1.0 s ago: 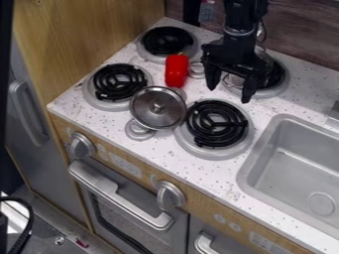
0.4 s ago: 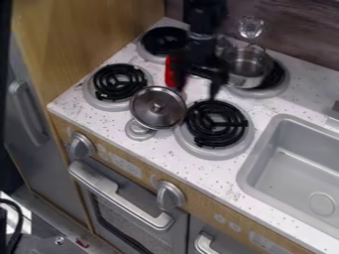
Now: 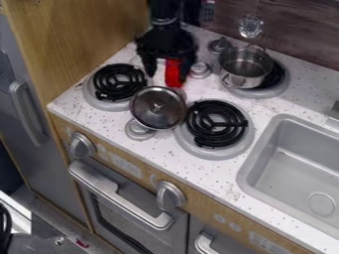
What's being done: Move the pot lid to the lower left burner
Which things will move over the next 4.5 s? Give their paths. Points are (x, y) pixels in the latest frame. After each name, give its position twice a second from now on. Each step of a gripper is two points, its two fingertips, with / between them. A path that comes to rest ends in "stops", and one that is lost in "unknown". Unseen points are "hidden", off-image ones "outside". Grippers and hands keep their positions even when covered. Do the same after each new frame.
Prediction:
metal pot lid: (158, 108) (158, 108) (158, 108) (158, 107) (158, 108) (156, 92) (129, 73) (121, 75) (119, 81) (118, 85)
black robot gripper: (151, 76)/(183, 81) (141, 90)/(171, 94) (139, 101)/(167, 105) (142, 110)/(165, 112) (151, 110)/(164, 111) (149, 96)/(161, 97) (123, 76)/(136, 77) (116, 70)/(133, 72) (117, 64)/(141, 67) (118, 58)/(148, 63)

